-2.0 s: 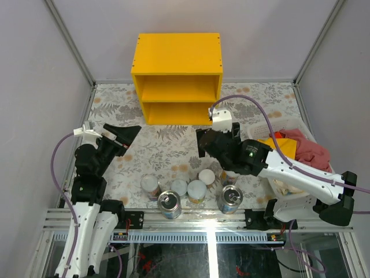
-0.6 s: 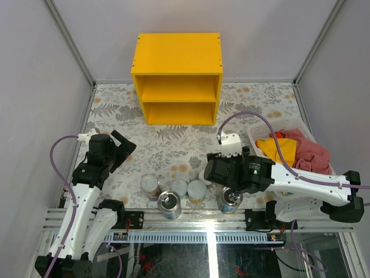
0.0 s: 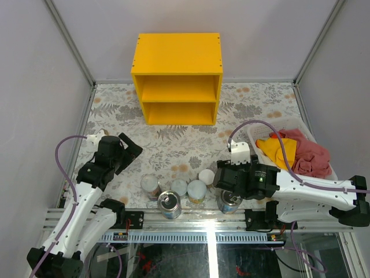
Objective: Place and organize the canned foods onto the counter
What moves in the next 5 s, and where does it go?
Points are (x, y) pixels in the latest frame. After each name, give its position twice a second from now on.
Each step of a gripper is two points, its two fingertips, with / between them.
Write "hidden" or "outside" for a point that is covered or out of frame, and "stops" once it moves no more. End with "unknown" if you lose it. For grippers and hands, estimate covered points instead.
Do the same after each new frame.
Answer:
tall yellow and blue can with plastic lid: hidden hidden hidden hidden hidden hidden hidden (207, 65) (209, 61) (209, 56) (207, 52)
robot's left gripper: (128, 162)/(142, 149) (129, 162)/(142, 149) (129, 161)/(143, 148) (129, 159)/(143, 147) (129, 158)/(143, 146) (129, 158)/(143, 146) (129, 158)/(143, 146) (130, 158)/(144, 146) (131, 157)/(145, 145) (131, 157)/(146, 145) (133, 156)/(148, 145)
robot's right gripper: (224, 176)/(246, 172) (222, 171)/(243, 169) (223, 172)/(239, 170) (221, 171)/(237, 167) (216, 159)/(232, 154) (212, 128)/(229, 123) (204, 86)/(223, 81) (200, 71)/(219, 66) (201, 59)/(220, 54) (201, 52)/(220, 48) (198, 46)/(217, 42)

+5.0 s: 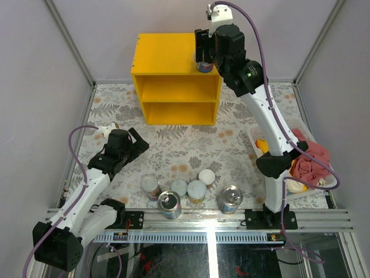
tall yellow and blue can with plastic lid: (207, 52) (209, 46) (211, 35) (208, 31) stops
robot's left gripper: (133, 155)/(148, 144) (136, 151)/(151, 141) (141, 148)/(155, 138) (148, 143)/(161, 133) (150, 142)/(163, 132) (149, 136)/(161, 125) (156, 121)/(161, 107) (164, 112)/(165, 96) (168, 105)/(169, 92) (171, 95)/(170, 93) (172, 97)/(172, 96)
robot's right gripper: (198, 45)/(217, 42) (200, 37)/(218, 35) (204, 27)/(222, 26) (200, 23)/(217, 20) (196, 32)/(216, 29) (196, 42)/(216, 38) (202, 37)/(224, 33) (204, 42)/(226, 38) (208, 46)/(230, 42) (209, 50)/(231, 45) (212, 52)/(235, 47)

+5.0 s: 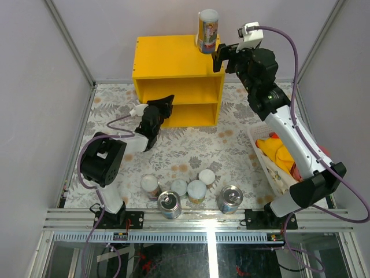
tall yellow and blue can with plastic lid: (208, 31) (208, 39) (211, 48) (216, 54) (220, 58) (222, 60) (224, 60) (227, 58) (227, 57) (227, 54) (228, 53)
yellow shelf unit: (178, 81) (178, 88) (180, 96) (183, 102) (186, 105) (189, 106) (191, 107) stops
robot's left gripper: (172, 98)/(172, 96) (172, 107)/(172, 105) (174, 117)/(174, 115) (178, 123)/(178, 121) (180, 127)/(180, 125) (182, 128)/(182, 127) (186, 139)/(186, 126) (187, 143)/(188, 128) (185, 145)/(188, 130) (183, 145)/(186, 132) (182, 146)/(185, 133)
robot's right gripper: (212, 52)/(235, 48) (212, 58)/(235, 53) (210, 62)/(234, 57) (212, 63)/(236, 59) (213, 64)/(236, 61) (213, 65)/(236, 63) (216, 62)/(237, 61) (217, 59)/(238, 57) (218, 57)/(237, 56) (219, 54)/(237, 53) (217, 59)/(241, 58)

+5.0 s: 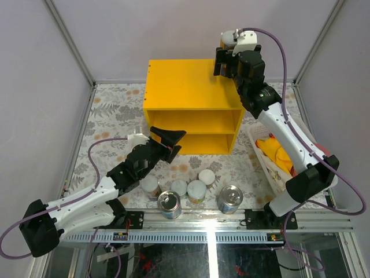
robot's left gripper: (182, 146)/(185, 133) (173, 145)/(178, 132) (160, 147)/(170, 136) (147, 159)/(162, 150) (144, 174)/(162, 166) (144, 183)/(162, 176) (139, 187)/(159, 177) (138, 187)/(158, 177) (144, 187)/(163, 178) (146, 188)/(163, 182) (147, 185)/(164, 180)
robot's right gripper: (217, 59)/(241, 58) (211, 75)/(235, 71) (212, 103)/(235, 98) (212, 124)/(231, 118) (214, 129)/(233, 122) (214, 132)/(233, 125) (213, 136)/(231, 128) stops

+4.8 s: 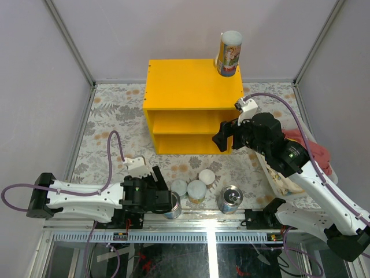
tall yellow and blue can with plastic lid: hidden hidden hidden hidden hidden hidden hidden hidden hidden (174, 167) (186, 164)
robot's left gripper: (147, 186)/(164, 181) (149, 182)/(165, 179) (152, 176)/(167, 174) (156, 174)/(165, 173) (151, 180)/(171, 176) (153, 182)/(173, 179) (154, 179)/(167, 176) (155, 176)/(169, 174) (158, 165)/(173, 165) (168, 159)/(183, 164) (183, 155)/(198, 164)
robot's right gripper: (212, 137)/(230, 130) (211, 138)/(229, 130) (211, 137)/(229, 130) (211, 137)/(229, 130) (211, 138)/(229, 130) (211, 138)/(229, 130) (211, 138)/(228, 131) (209, 138)/(226, 130) (208, 136)/(225, 128) (204, 148)/(215, 133) (207, 164)/(212, 144)

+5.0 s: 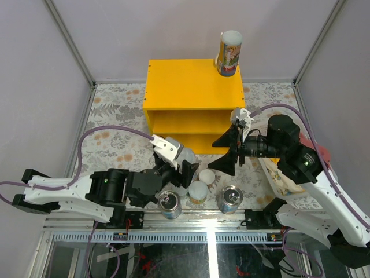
tall yellow and blue can with plastic lid: (187, 164) (191, 158) (194, 156) (196, 155) (195, 155) (193, 155) (192, 155) (190, 155) (189, 155) (185, 142) (177, 118)
robot's left gripper: (183, 153)/(198, 163) (189, 145)/(204, 157) (193, 139)/(208, 151) (196, 136)/(210, 148) (194, 137)/(208, 149) (195, 137)/(209, 149) (193, 135)/(207, 147) (188, 130)/(207, 143) (176, 124)/(195, 132) (151, 119)/(170, 119) (139, 123)/(158, 118)
robot's right gripper: (208, 165)/(212, 145) (207, 167)/(208, 146) (200, 170)/(199, 148) (195, 172)/(194, 149) (191, 164)/(191, 143) (189, 166)/(187, 146) (187, 164)/(184, 147) (184, 166)/(182, 150) (184, 166)/(182, 151) (180, 155)/(181, 139) (169, 125)/(174, 109)

